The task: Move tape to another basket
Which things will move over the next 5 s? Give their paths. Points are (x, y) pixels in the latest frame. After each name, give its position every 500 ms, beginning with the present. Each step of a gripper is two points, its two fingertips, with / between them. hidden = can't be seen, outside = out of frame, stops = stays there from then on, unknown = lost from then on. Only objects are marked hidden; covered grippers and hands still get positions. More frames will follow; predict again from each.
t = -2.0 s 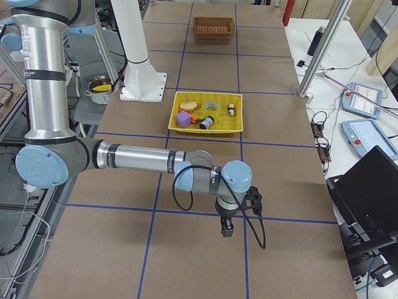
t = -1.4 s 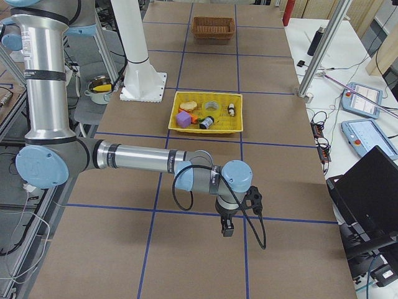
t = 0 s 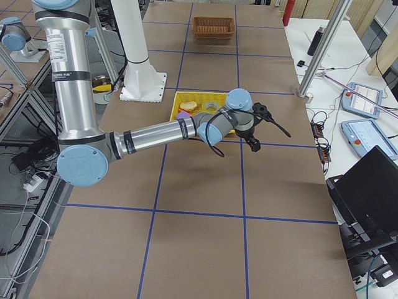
yellow tape roll: (211, 108) (211, 108) (211, 108) (211, 108) (211, 108) (211, 108) (210, 108) (212, 99) (215, 83) (219, 67) (218, 56)
robot's right gripper: (241, 136)/(254, 150) (226, 109)/(235, 122) (217, 104)/(224, 115) (211, 102)/(218, 111) (210, 107)/(218, 114) (211, 111)/(218, 117) (212, 113)/(214, 116) (218, 106)/(220, 108) (226, 90)/(228, 93) (226, 72)/(227, 75) (219, 58)/(220, 61)

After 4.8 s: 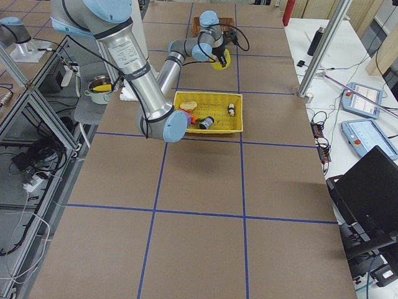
yellow tape roll: (221, 59) (215, 52) (209, 45) (206, 40) (214, 40) (221, 40) (230, 42) (236, 42) (231, 41) (227, 39) (227, 39)
robot's left gripper: outside outside/(241, 2) (240, 8)/(237, 6) (235, 17)/(229, 13) (226, 25)/(219, 21) (225, 28)/(218, 23) (229, 31)/(222, 27) (232, 31)/(225, 27) (235, 32)/(229, 28) (236, 34)/(230, 30) (234, 37)/(228, 33)
robot's right gripper: (223, 64)/(224, 67) (214, 54)/(215, 56) (208, 48)/(209, 50) (207, 44)/(208, 47) (210, 42)/(211, 44) (223, 45)/(224, 47) (238, 48)/(238, 50) (237, 47)/(238, 49) (231, 46)/(232, 49) stops

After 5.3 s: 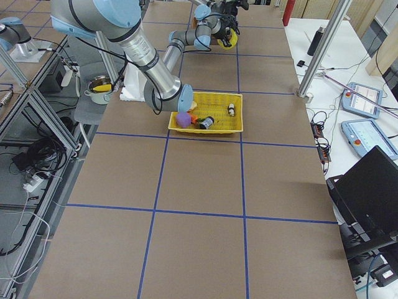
yellow tape roll: (227, 39) (228, 39) (227, 32) (226, 25) (225, 18) (220, 17) (217, 18) (215, 21) (214, 25) (213, 28) (213, 29)
robot's left gripper: (233, 38)/(229, 35) (233, 38)/(229, 35) (233, 36)/(230, 34) (235, 28)/(233, 26) (228, 16)/(228, 15) (220, 15)/(220, 14) (217, 18)/(218, 17) (216, 19)/(217, 18) (215, 19)/(215, 17) (220, 16)/(219, 15) (233, 5)/(231, 5)
robot's right gripper: (229, 43)/(230, 46) (225, 39)/(230, 49) (231, 41)/(236, 53) (261, 71)/(267, 82) (271, 102)/(280, 114) (267, 133)/(276, 147) (260, 151)/(268, 168) (257, 157)/(266, 174) (257, 157)/(266, 175) stops

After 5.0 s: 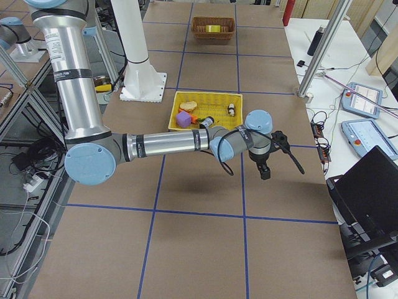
robot's left gripper: (234, 4)/(231, 5) outside/(238, 2) outside outside outside/(228, 0) stops
robot's right gripper: (255, 159)/(263, 177) (251, 167)/(260, 185) (248, 178)/(256, 197) (238, 195)/(245, 216) (228, 204)/(234, 226) (223, 207)/(228, 230) (223, 208)/(227, 230) stops

